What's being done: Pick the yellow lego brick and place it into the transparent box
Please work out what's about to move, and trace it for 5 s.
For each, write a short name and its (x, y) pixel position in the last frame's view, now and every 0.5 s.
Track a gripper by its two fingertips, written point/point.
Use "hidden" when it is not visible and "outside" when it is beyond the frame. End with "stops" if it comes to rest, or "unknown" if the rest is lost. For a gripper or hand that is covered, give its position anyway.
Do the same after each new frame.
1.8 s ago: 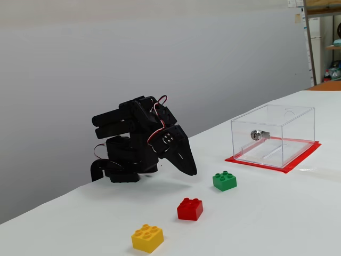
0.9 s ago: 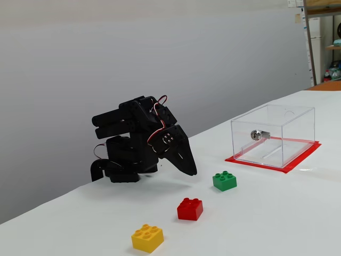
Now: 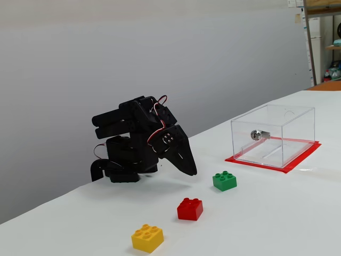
gripper: (192, 177)/(192, 177) (192, 177)/(192, 177) (192, 177)/(192, 177) (197, 160)/(197, 160) (191, 134)/(191, 134) (182, 114)/(182, 114) (147, 143)/(147, 143) (138, 164)/(128, 166) (152, 172)/(131, 176) (158, 186)/(137, 188) (156, 197)/(137, 196)

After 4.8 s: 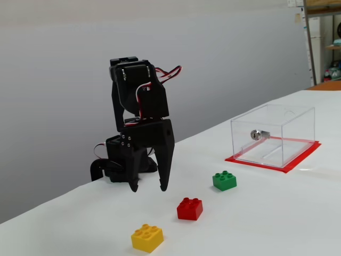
yellow lego brick: (148, 238) (148, 238) (148, 238) (148, 238) (148, 238) (146, 238) (146, 235) (162, 198) (189, 137) (224, 91) (256, 62)
gripper: (160, 192)/(139, 193) (150, 205)/(131, 204) (152, 217)/(132, 216) (152, 229)/(132, 227) (153, 238)/(133, 235) (153, 245)/(134, 240) (152, 245)/(140, 242) (159, 219)/(146, 219) (196, 144)/(182, 148) (234, 91)/(223, 97) (265, 59)/(259, 66)

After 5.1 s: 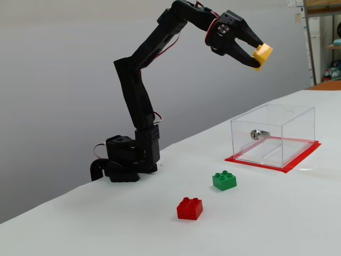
yellow lego brick: (262, 57) (265, 62) (269, 76) (274, 103) (281, 128) (294, 139) stops
gripper: (268, 55)/(263, 62) (267, 55)/(266, 60) (275, 68)/(276, 72) (276, 74)/(277, 78) (277, 74)/(278, 81) (277, 74)/(278, 81) (281, 76)/(282, 83) (273, 76)/(273, 77) (248, 90)/(248, 90) (224, 116)/(224, 116) (205, 134)/(205, 134)

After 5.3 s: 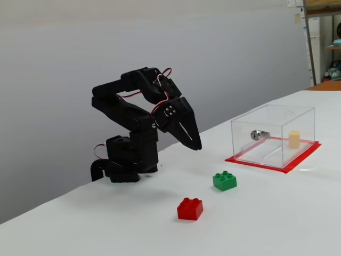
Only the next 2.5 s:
gripper: (198, 148)/(198, 148) (193, 163)/(193, 163) (192, 176)/(192, 177) stops

